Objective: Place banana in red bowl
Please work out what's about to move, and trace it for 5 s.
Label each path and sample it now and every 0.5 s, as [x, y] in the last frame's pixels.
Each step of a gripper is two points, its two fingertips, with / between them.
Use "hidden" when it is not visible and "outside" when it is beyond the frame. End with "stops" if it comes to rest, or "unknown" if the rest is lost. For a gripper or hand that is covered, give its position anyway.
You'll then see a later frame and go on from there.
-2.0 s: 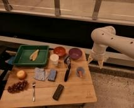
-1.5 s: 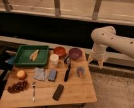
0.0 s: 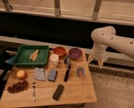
robot's right gripper: [89, 63]/[103, 67] [88, 60]/[102, 64] [75, 53]/[87, 57] [69, 52]/[82, 55] [66, 52]/[78, 54] [51, 51]/[64, 52] [46, 50]/[58, 52] [46, 49]/[58, 50] [41, 48]/[52, 48] [38, 49]/[49, 49] [36, 49]/[47, 49]

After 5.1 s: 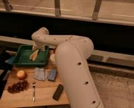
peeled yellow banana: [34, 55] [34, 55] [34, 55] [34, 55] [34, 55] [34, 55] [33, 55] [37, 51] [46, 48] [53, 47] [57, 50]
robot's right gripper: [35, 49]/[46, 49] [29, 50]/[40, 50] [28, 51]/[39, 51] [28, 53]/[38, 53] [28, 55]/[39, 55] [30, 56]/[36, 56] [33, 55]/[34, 55] [37, 51]/[38, 51] [45, 45]/[46, 45] [54, 46]/[54, 46] [58, 50]/[59, 50]

